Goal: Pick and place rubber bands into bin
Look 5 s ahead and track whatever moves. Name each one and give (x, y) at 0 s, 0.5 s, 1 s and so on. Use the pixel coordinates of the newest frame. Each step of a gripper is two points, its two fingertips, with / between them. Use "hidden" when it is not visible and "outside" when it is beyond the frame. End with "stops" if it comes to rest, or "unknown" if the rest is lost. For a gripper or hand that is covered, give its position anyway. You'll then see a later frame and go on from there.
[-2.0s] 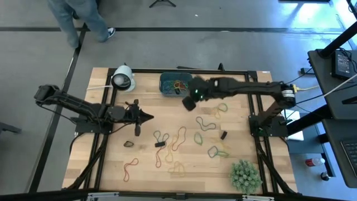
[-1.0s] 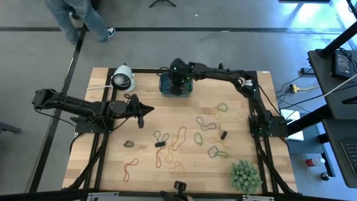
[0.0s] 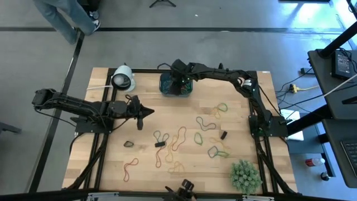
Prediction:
robot's left gripper: (155, 111)/(155, 111) (153, 116)/(153, 116) (152, 119)/(152, 119) (152, 120)/(152, 120) (142, 132)/(142, 132) (126, 139)/(128, 142) (127, 143)/(128, 144) (141, 140)/(141, 140) (164, 115)/(164, 116) (176, 89)/(176, 89) (175, 85)/(175, 85)
robot's right gripper: (174, 85)/(177, 81) (175, 86)/(178, 83) (174, 84)/(174, 84) (180, 100)/(180, 100) (200, 134)/(200, 134) (207, 145)/(207, 145) (213, 152)/(213, 152) (218, 154)/(218, 153) (219, 148)/(219, 148) (214, 130)/(214, 129) (213, 118)/(213, 118)

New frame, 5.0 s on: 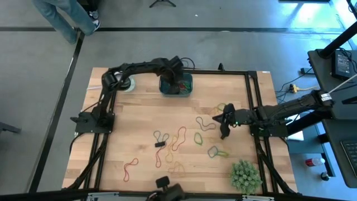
robot's left gripper: (175, 85)/(175, 85) (174, 82)/(176, 85) (179, 97)/(179, 97) (168, 119)/(168, 119) (157, 122)/(157, 122) (154, 122)/(154, 122) (151, 121)/(151, 121) (148, 120)/(148, 120) stops
robot's right gripper: (213, 118)/(213, 118) (212, 117)/(212, 117) (212, 117)/(213, 116) (211, 115)/(212, 115) (214, 107)/(216, 105) (223, 107)/(230, 106) (226, 108)/(226, 108) (222, 100)/(222, 100) (196, 80)/(196, 80) (204, 83)/(204, 83) (225, 101)/(226, 101)

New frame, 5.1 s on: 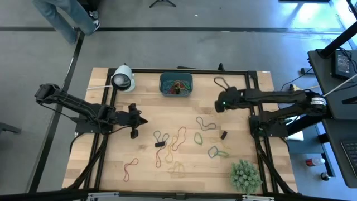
robot's left gripper: (148, 122)/(148, 122) (151, 121)/(151, 121) (151, 119)/(151, 119) (151, 119)/(151, 119) (150, 119)/(150, 119) (147, 119)/(147, 119) (146, 121)/(146, 121) (146, 122)/(146, 122) (150, 130)/(150, 130) (141, 146)/(141, 146) (134, 160)/(135, 162)
robot's right gripper: (226, 104)/(227, 103) (227, 109)/(231, 109) (225, 109)/(226, 108) (217, 95)/(217, 95) (189, 82)/(189, 82) (170, 82)/(170, 82) (170, 87)/(173, 84) (171, 93)/(172, 92) (184, 120)/(184, 120) (201, 142)/(201, 142) (203, 146)/(203, 145)

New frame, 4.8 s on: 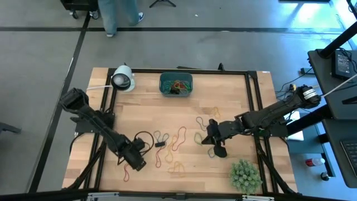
red rubber band: (130, 169) (130, 169) hidden hidden hidden (175, 83) hidden hidden (178, 86) hidden (178, 86)
robot's left gripper: (137, 158)/(138, 160) (132, 162)/(132, 163) (144, 154)/(144, 155) (155, 143)/(155, 143) (168, 112)/(168, 112) (174, 74)/(174, 74) (183, 79)/(183, 79) (181, 82)/(182, 84) (172, 83)/(174, 87) (175, 96)/(175, 96) (164, 109)/(164, 109)
robot's right gripper: (203, 144)/(203, 144) (204, 148)/(204, 148) (205, 150)/(205, 150) (206, 150)/(206, 150) (202, 136)/(202, 136) (199, 119)/(199, 119) (199, 113)/(200, 113) (200, 113)/(200, 112) (203, 115)/(203, 115) (206, 119)/(206, 118) (202, 115)/(202, 115)

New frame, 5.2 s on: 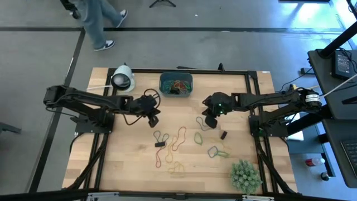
gray rubber band: (205, 124) (205, 124) (205, 124) (205, 124) (206, 124) (207, 120) hidden hidden hidden hidden (177, 87)
robot's left gripper: (160, 112)/(160, 112) (155, 115)/(155, 115) (155, 115)/(155, 115) (155, 115)/(155, 115) (157, 114)/(157, 114) (156, 116)/(156, 116) (154, 121)/(154, 121) (152, 119)/(152, 119) (150, 121)/(150, 121) (150, 122)/(150, 122) (154, 123)/(154, 123)
robot's right gripper: (202, 114)/(202, 114) (209, 122)/(209, 122) (218, 123)/(220, 122) (214, 127)/(216, 123) (215, 126)/(216, 125) (216, 112)/(216, 112) (196, 85)/(196, 85) (181, 76)/(181, 75) (177, 82)/(180, 80) (178, 83)/(180, 80) (193, 100)/(193, 99)

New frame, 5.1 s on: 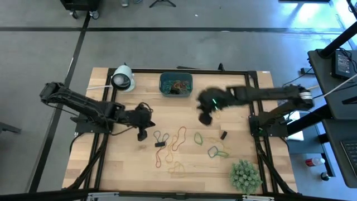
gray rubber band: (161, 137) (161, 137) (161, 137) (161, 137) hidden hidden hidden hidden hidden (175, 85) (175, 85)
robot's left gripper: (155, 125)/(155, 125) (159, 133)/(159, 133) (158, 133)/(159, 133) (157, 129)/(158, 132) (157, 134)/(157, 134) (161, 121)/(161, 121) (172, 85)/(172, 85) (174, 83)/(174, 83) (171, 81)/(171, 84) (170, 83)/(171, 85) (171, 102)/(172, 102)
robot's right gripper: (197, 109)/(197, 108) (215, 138)/(215, 138) (217, 144)/(217, 144) (217, 145)/(217, 145) (217, 145)/(217, 144) (216, 143)/(216, 143) (213, 132)/(213, 132) (210, 117)/(211, 117) (210, 114)/(211, 113) stops

